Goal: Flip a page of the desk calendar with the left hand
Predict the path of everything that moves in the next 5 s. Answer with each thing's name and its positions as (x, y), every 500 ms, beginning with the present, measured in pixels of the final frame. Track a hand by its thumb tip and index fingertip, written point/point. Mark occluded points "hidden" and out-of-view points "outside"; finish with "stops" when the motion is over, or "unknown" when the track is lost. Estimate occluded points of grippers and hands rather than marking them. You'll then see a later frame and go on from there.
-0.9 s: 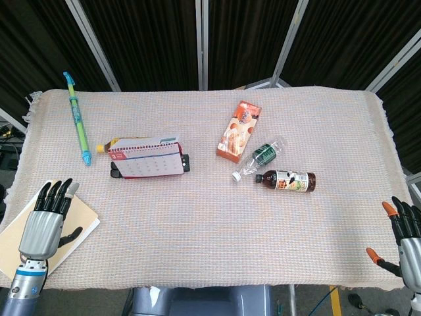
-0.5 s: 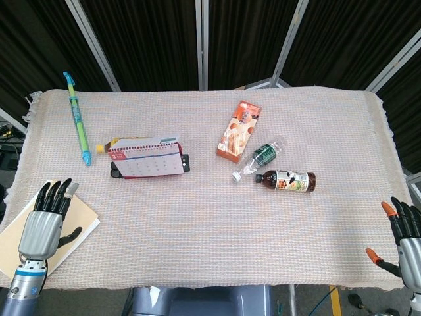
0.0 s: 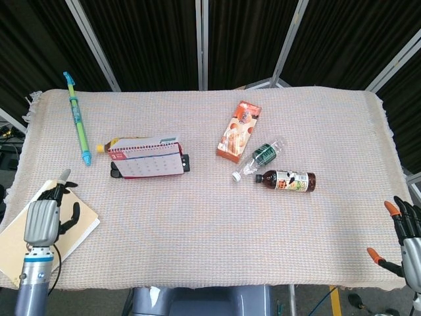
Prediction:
desk calendar: (147, 158) (147, 158) (147, 158) (147, 158) (148, 157) (148, 157) (150, 159) (150, 158) (149, 152) (148, 146) (150, 149)
left hand: (76, 204)/(68, 170) (98, 196)/(96, 170) (114, 194)/(114, 173) (120, 192)/(119, 172) (119, 194)/(119, 174) (121, 195)/(122, 174) (132, 191)/(132, 172) (145, 188)/(143, 168) (139, 167)/(143, 144) (141, 166)/(142, 120) (140, 167)/(146, 122)
right hand: (368, 250)/(386, 202) (370, 248)/(389, 201) (372, 247)/(391, 200) (372, 246)/(392, 199) (372, 246)/(392, 199) (371, 246)/(391, 199) (370, 246)/(390, 199) (372, 246)/(392, 199) (375, 243)/(395, 197) (379, 238)/(401, 192) (378, 238)/(400, 192)

